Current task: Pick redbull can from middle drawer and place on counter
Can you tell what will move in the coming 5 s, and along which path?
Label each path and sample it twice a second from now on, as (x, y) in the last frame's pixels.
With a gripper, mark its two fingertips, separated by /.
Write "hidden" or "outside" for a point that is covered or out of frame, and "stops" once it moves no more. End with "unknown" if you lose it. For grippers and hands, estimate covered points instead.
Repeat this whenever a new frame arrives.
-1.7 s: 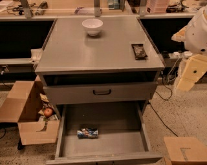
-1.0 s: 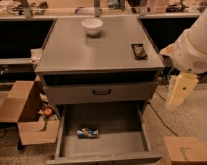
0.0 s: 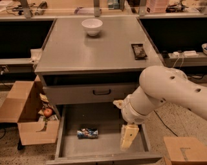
white robot gripper with yellow fingers: (113, 102)/(123, 149) (111, 105)/(120, 149) (107, 109)/(114, 149) (101, 113)/(106, 149) (98, 114)/(102, 148) (97, 115)/(100, 148) (95, 116)/(96, 148) (91, 116)/(92, 147) (90, 119)/(91, 144) (90, 122)/(90, 140) (90, 125)/(90, 136)

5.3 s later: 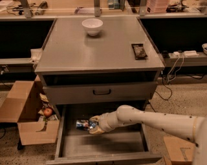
blue and silver Red Bull can: (87, 125) (94, 122) (95, 121) (85, 106) (76, 92) (74, 91) (75, 78) (72, 53) (69, 40) (69, 37) (72, 33)
white robot gripper with yellow fingers: (89, 119)/(89, 132) (95, 116)/(96, 129) (96, 114)/(96, 128) (87, 97)/(88, 113) (78, 82)/(81, 101) (76, 80)/(79, 99) (77, 67)/(80, 87) (75, 44)/(77, 63) (71, 31)/(73, 50) (73, 30)/(74, 48) (78, 28)/(77, 43)

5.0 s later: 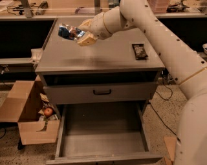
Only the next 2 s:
blue and silver Red Bull can: (72, 33) (74, 36) (75, 39) (75, 39) (74, 41)
white robot gripper with yellow fingers: (78, 28)/(77, 43) (79, 32)/(78, 45) (81, 36)/(79, 47) (81, 36)/(79, 48) (81, 35)/(78, 49)

